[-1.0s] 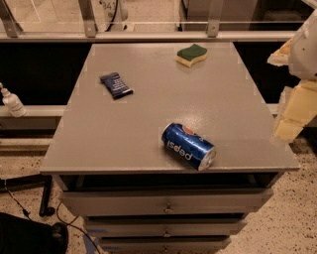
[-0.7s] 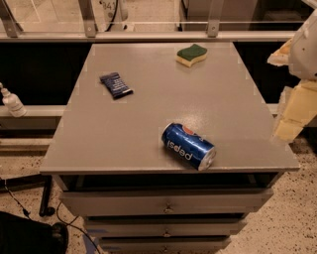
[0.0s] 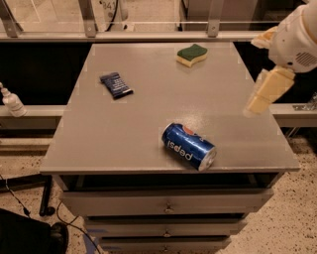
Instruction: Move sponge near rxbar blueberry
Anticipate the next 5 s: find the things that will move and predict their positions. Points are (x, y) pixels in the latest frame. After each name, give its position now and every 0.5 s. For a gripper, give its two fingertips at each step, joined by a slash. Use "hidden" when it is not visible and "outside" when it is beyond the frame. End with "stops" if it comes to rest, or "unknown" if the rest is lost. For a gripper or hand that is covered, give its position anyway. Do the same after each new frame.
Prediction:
green and yellow sponge: (192, 55) (192, 55) (192, 55) (192, 55) (192, 55) (192, 55) (192, 55) (191, 54) (189, 53) (182, 53) (170, 57)
robot gripper with yellow fingers: (248, 114)/(252, 42) (223, 90)/(235, 30) (203, 80)/(220, 32) (190, 74)/(208, 35) (185, 71)/(203, 38) (180, 67)/(197, 40) (179, 65)/(192, 45) (182, 64)/(189, 47) (184, 63)/(186, 48) (177, 64)/(181, 45) (169, 69)/(174, 45)

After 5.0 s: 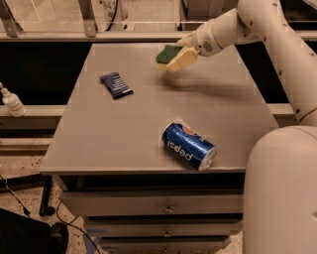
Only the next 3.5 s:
green and yellow sponge: (170, 57) (158, 64) (147, 73) (143, 76) (139, 79) (140, 79) (143, 78) (143, 81)
robot gripper with yellow fingers: (169, 69)/(174, 45) (159, 77)/(160, 49) (151, 85)/(149, 55) (148, 89)/(144, 58) (145, 92)/(139, 61) (146, 92)/(140, 60) (147, 93)/(143, 58) (156, 98)/(151, 51)

